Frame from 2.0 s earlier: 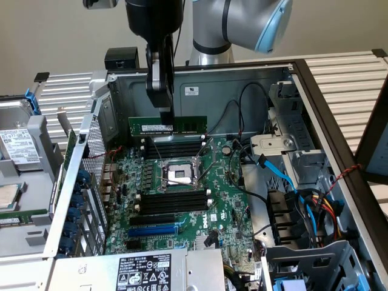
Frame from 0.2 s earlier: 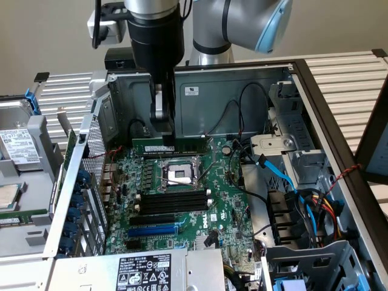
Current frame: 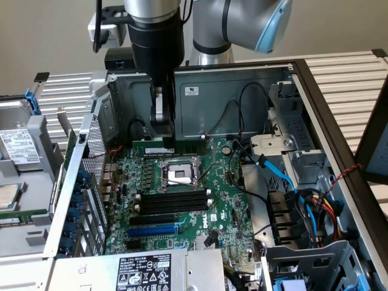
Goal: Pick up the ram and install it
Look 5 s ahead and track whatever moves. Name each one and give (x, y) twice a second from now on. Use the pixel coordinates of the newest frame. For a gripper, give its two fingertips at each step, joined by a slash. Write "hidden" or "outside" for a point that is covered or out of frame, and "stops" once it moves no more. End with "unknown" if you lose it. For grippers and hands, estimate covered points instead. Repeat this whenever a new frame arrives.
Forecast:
green RAM stick: (170, 149) (170, 153) (171, 158) (171, 162) (171, 167) (172, 171) (172, 176) (172, 178) (172, 180) (172, 182) (172, 183)
black robot gripper: (169, 149)/(169, 145) (170, 153)/(169, 150) (170, 158)/(169, 154) (170, 162)/(170, 159) (171, 167)/(170, 164) (171, 172)/(170, 168) (172, 176)/(171, 172) (172, 179)/(171, 175) (172, 181)/(171, 177) (172, 182)/(171, 179) (172, 184)/(171, 180)

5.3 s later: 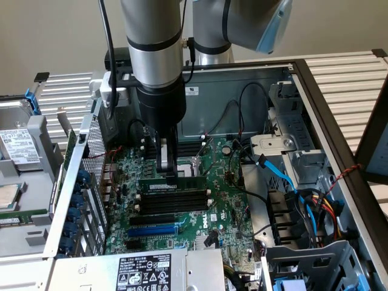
green RAM stick: (173, 184) (173, 187) (173, 188) (173, 190) (173, 191) (173, 192) (173, 193) stops
black robot gripper: (172, 185)/(172, 181) (172, 187)/(172, 184) (172, 189)/(172, 185) (172, 191)/(172, 187) (172, 192)/(172, 188) (173, 193)/(172, 189) (173, 194)/(172, 190) (173, 195)/(172, 191) stops

